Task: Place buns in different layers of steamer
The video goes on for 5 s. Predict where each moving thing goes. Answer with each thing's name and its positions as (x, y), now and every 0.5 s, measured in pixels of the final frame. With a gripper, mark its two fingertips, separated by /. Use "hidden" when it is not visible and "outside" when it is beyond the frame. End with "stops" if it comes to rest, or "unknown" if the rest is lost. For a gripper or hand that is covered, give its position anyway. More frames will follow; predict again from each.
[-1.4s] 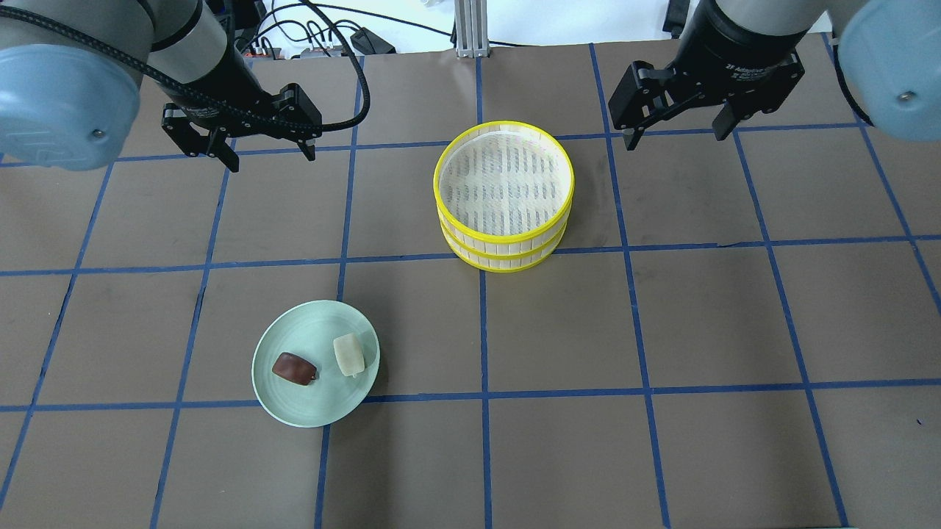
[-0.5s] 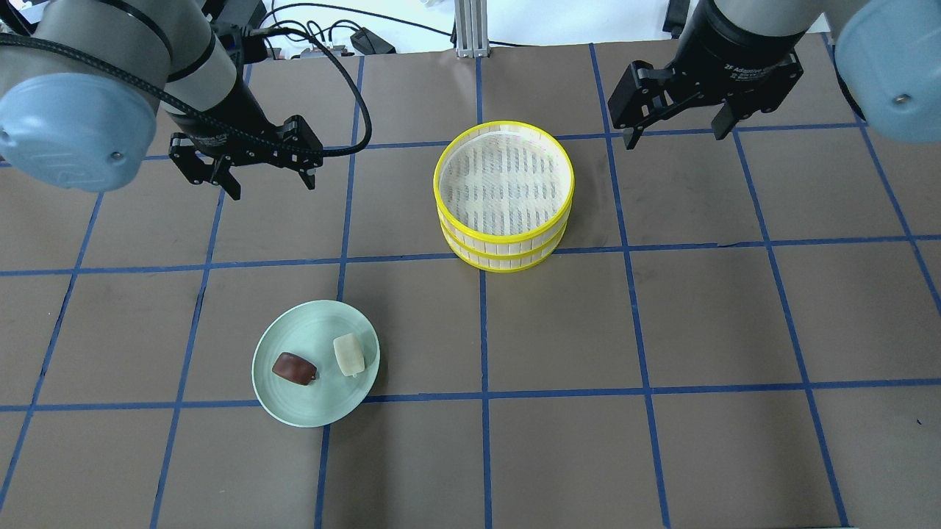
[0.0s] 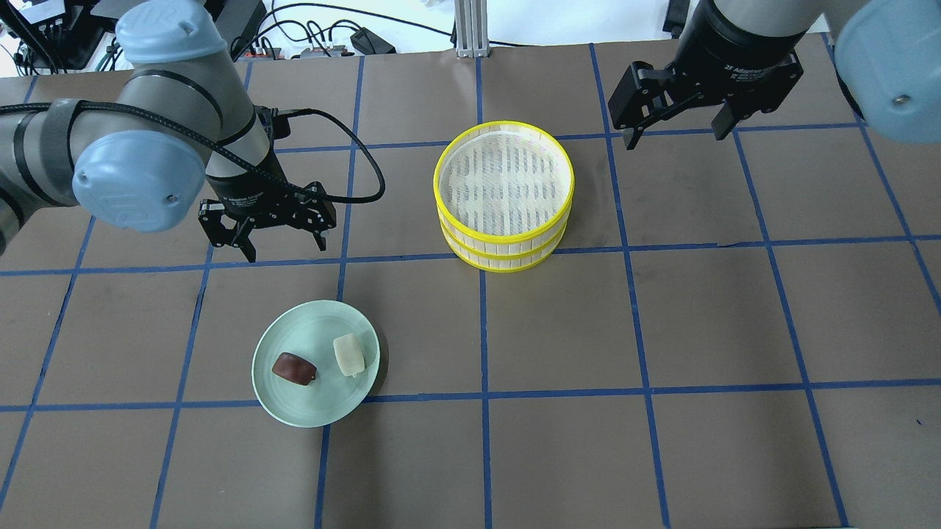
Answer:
robot's left gripper: (261, 265)/(323, 253) (291, 298)/(346, 283) (304, 323)/(351, 310) (309, 332)/(355, 319) (314, 335)/(359, 322) (318, 345)/(358, 334) (319, 350)/(359, 339) (321, 351)/(360, 340) (326, 352)/(357, 343) (329, 352)/(359, 343) (334, 348)/(357, 341)

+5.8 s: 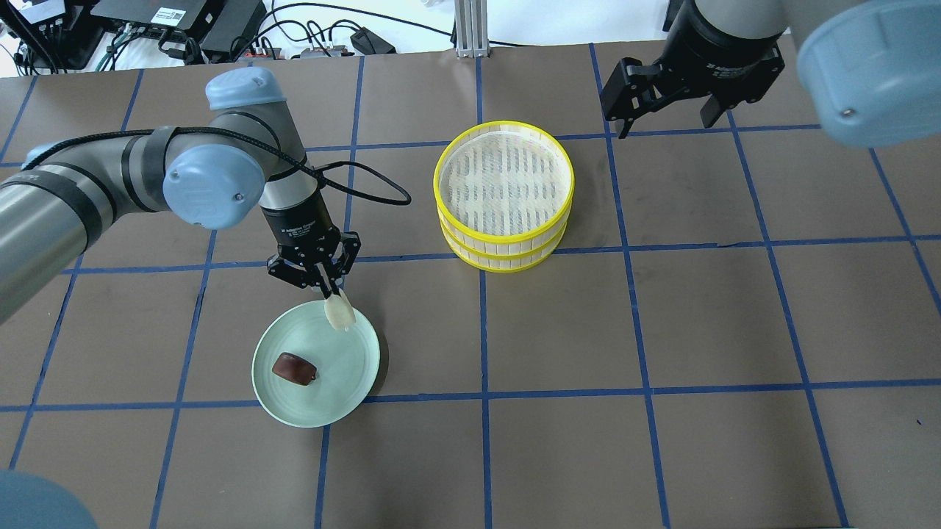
white bun: (338, 310) (302, 262) (286, 242) (286, 241) (287, 241) (288, 237) (289, 217) (297, 190) (352, 162) (406, 168) (458, 179)
yellow-rimmed steamer layer: (503, 188) (503, 188) (503, 188) (503, 188) (503, 188) (503, 188) (508, 182) (539, 163) (646, 154) (680, 153) (702, 154)
robot's left gripper: (331, 298)/(337, 296) (293, 245)/(297, 244) (279, 227)/(283, 226) (279, 228)/(283, 227) (280, 228)/(284, 227) (281, 225)/(285, 224) (280, 208)/(285, 206) (287, 180)/(291, 178) (335, 151)/(339, 150) (431, 148)/(434, 147) (475, 164)/(478, 163)
robot's right gripper: (621, 127)/(698, 118) (570, 102)/(635, 94) (545, 136)/(601, 130) (540, 156)/(593, 155) (549, 171)/(598, 169) (562, 174)/(584, 174) (575, 169)/(579, 169) (605, 148)/(610, 148) (716, 136)/(722, 136) (781, 141)/(787, 141) (791, 139)/(797, 139)

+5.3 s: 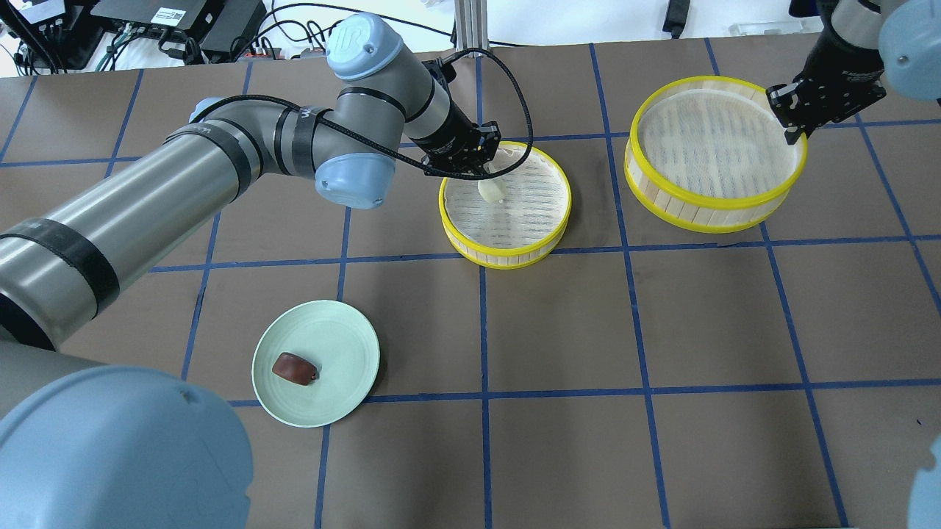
yellow-rimmed steamer layer: (715, 154) (714, 154) (711, 153) (663, 138) (577, 131) (530, 143) (497, 157) (498, 170) (501, 177) stops
robot's left gripper: (482, 173)/(485, 172) (476, 178)/(493, 169) (442, 179)/(481, 158) (356, 195)/(409, 176) (277, 233)/(333, 212) (274, 296)/(327, 270) (278, 339)/(329, 312) (271, 354)/(323, 328) (268, 360)/(320, 336) (270, 368)/(318, 346) (273, 375)/(317, 355)
robot's right gripper: (791, 138)/(797, 137) (790, 139)/(795, 138) (789, 137)/(795, 137) (749, 126)/(754, 126) (657, 125)/(662, 126) (577, 150)/(582, 151) (562, 166)/(567, 167) (564, 175)/(568, 175) (572, 177)/(576, 178) stops

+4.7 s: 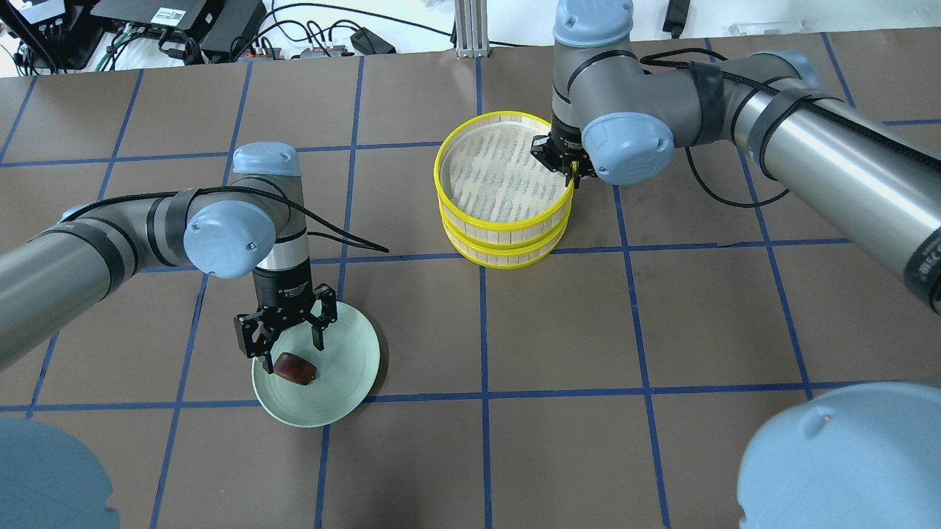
brown bun: (294, 369) (294, 369) (295, 358) (304, 299) (314, 227) (345, 162) (415, 148) (481, 156) (493, 193) (490, 215) (490, 216)
robot's left gripper: (272, 370)/(317, 349) (274, 376)/(316, 357) (288, 366)/(306, 358) (293, 307)/(299, 304) (296, 224)/(301, 222) (347, 150)/(352, 148) (424, 137)/(428, 135) (477, 151)/(482, 148) (482, 164)/(502, 150) (451, 166)/(501, 134) (360, 162)/(420, 142)
robot's right gripper: (572, 181)/(577, 181) (573, 184)/(577, 184) (566, 178)/(585, 181) (572, 139)/(631, 140) (641, 111)/(712, 105) (654, 85)/(734, 84) (652, 113)/(733, 113) (651, 121)/(731, 120) stops

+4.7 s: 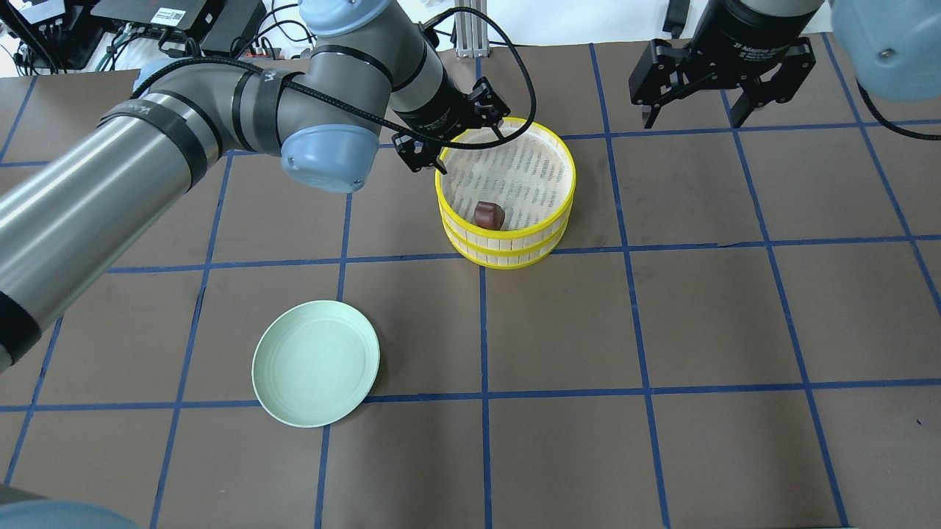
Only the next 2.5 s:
robot's left gripper: (424, 167)/(477, 139) (320, 163)/(384, 145) (261, 179)/(332, 170) (264, 187)/(335, 186) stops

